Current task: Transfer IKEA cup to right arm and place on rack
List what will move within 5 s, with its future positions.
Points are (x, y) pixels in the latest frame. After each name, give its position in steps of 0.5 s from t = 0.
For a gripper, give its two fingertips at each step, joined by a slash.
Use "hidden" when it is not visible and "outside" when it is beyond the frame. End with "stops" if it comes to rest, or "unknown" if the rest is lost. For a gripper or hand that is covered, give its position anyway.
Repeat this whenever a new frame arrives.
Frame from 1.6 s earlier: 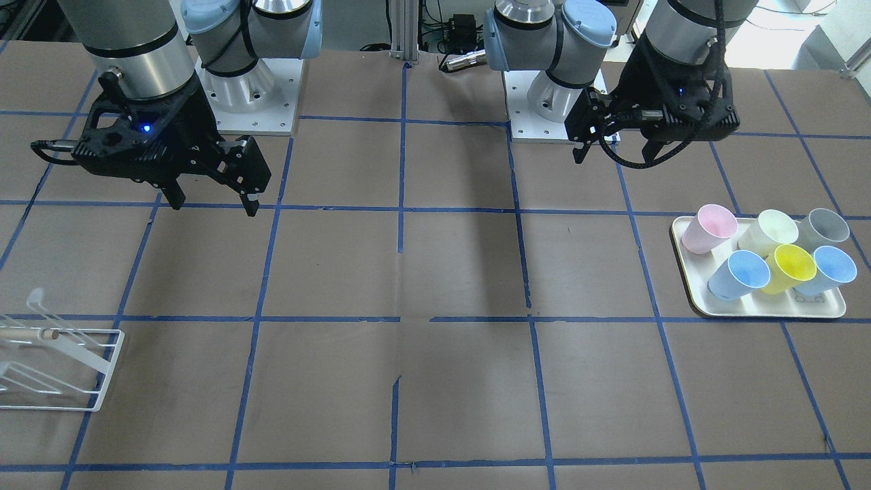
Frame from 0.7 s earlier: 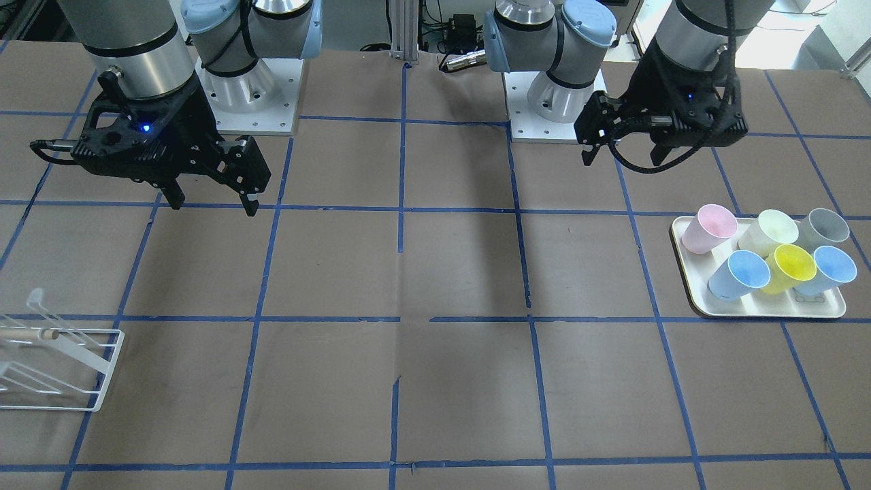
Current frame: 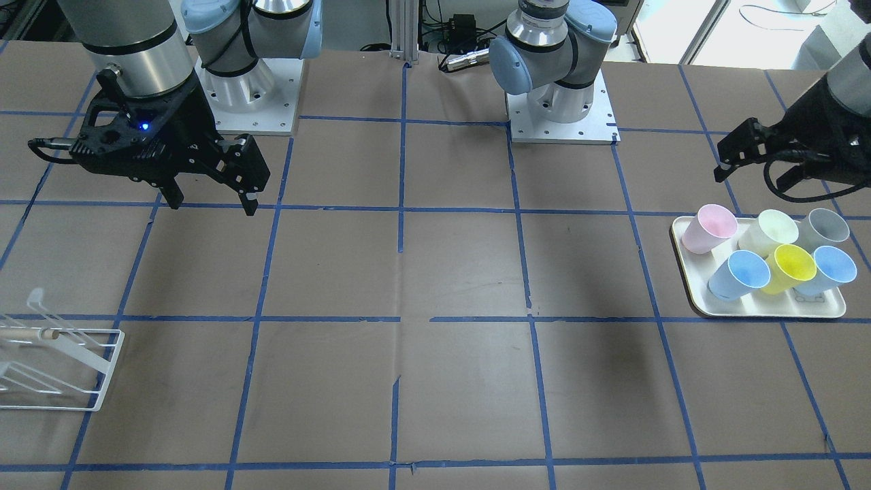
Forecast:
light blue cup: (739, 275) (739, 275) (739, 275) (739, 275) (739, 275) (739, 274) (739, 274) (724, 271) (650, 256) (575, 242) (489, 208)
robot's left gripper: (776, 189)/(718, 180) (813, 242)/(761, 228) (811, 277)/(762, 260) (803, 287)/(756, 271) (792, 289)/(750, 274) (779, 289)/(750, 279) (761, 285)/(750, 281) (761, 280)/(760, 279) (742, 283)/(740, 282) (611, 274)/(610, 273) (498, 228)/(498, 226)
robot's right gripper: (250, 209)/(183, 204) (250, 209)/(182, 203) (249, 209)/(182, 203) (250, 209)/(182, 203) (250, 209)/(182, 203) (250, 209)/(182, 203) (249, 209)/(182, 203) (249, 209)/(181, 203) (242, 207)/(175, 200) (204, 192)/(145, 181) (187, 172)/(149, 163)

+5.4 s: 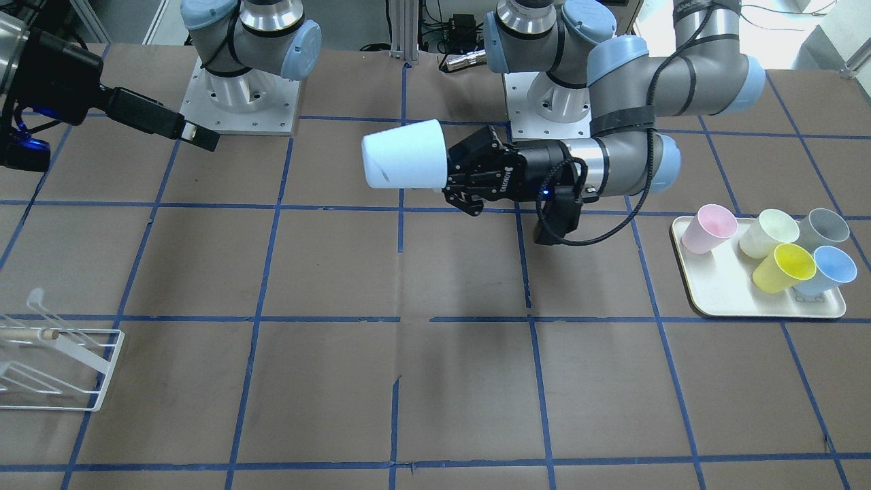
light blue cup: (406, 155) (370, 127) (334, 99) (298, 71) (294, 69) (294, 70) (294, 71) (293, 67) (292, 65) (289, 65) (268, 89)
robot's left gripper: (408, 177)/(408, 176) (325, 108)/(326, 106) (303, 82)/(304, 80) (297, 91)/(297, 89) (295, 91)/(295, 89) (295, 94)/(295, 92) (295, 94)/(295, 92) (293, 91)/(294, 89) (291, 95)/(295, 82) (297, 106)/(307, 69) (330, 139)/(338, 98)
robot's right gripper: (215, 143)/(196, 135) (234, 122)/(237, 115) (231, 114)/(242, 110) (240, 80)/(249, 81) (251, 56)/(258, 61) (272, 53)/(275, 59) (272, 58)/(274, 64) (271, 59)/(274, 66) (278, 61)/(279, 66) (276, 60)/(277, 66) (254, 75)/(258, 81)

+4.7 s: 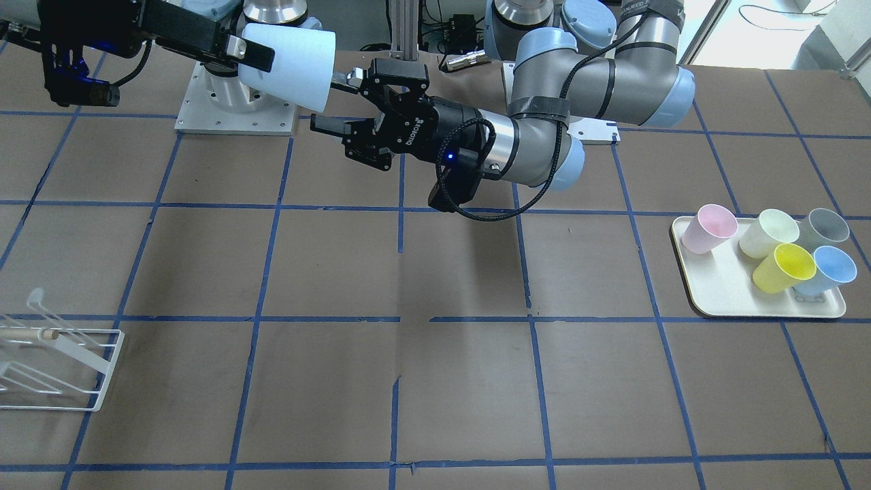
light blue cup: (288, 65) (256, 101) (215, 139) (153, 181) (97, 220) (54, 252) (38, 272) (38, 284) (41, 296) (51, 305) (55, 305)
robot's left gripper: (309, 117)/(319, 77) (342, 152)/(347, 112) (401, 204)/(392, 170) (504, 244)/(477, 218) (609, 241)/(555, 221) (649, 194)/(585, 187) (633, 182)/(567, 179) (653, 183)/(589, 178) (652, 180)/(588, 175) (641, 180)/(576, 174) (646, 182)/(580, 176)
robot's right gripper: (272, 61)/(274, 67) (242, 89)/(245, 95) (209, 136)/(195, 139) (154, 182)/(125, 178) (100, 212)/(59, 206) (55, 249)/(7, 242) (36, 262)/outside (38, 277)/outside (52, 294)/(9, 288) (60, 304)/(15, 298) (46, 294)/outside

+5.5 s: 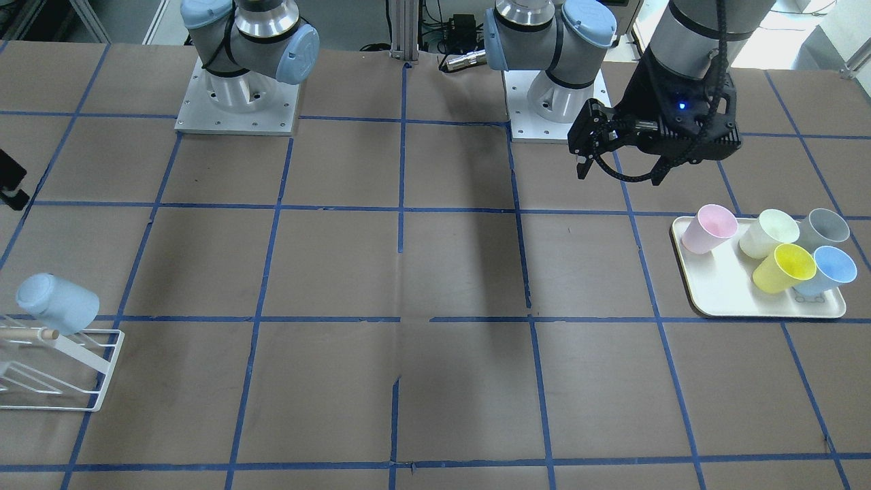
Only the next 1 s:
robot's right gripper: (23, 209)/outside (80, 173)/(7, 167) (215, 171)/(143, 167)

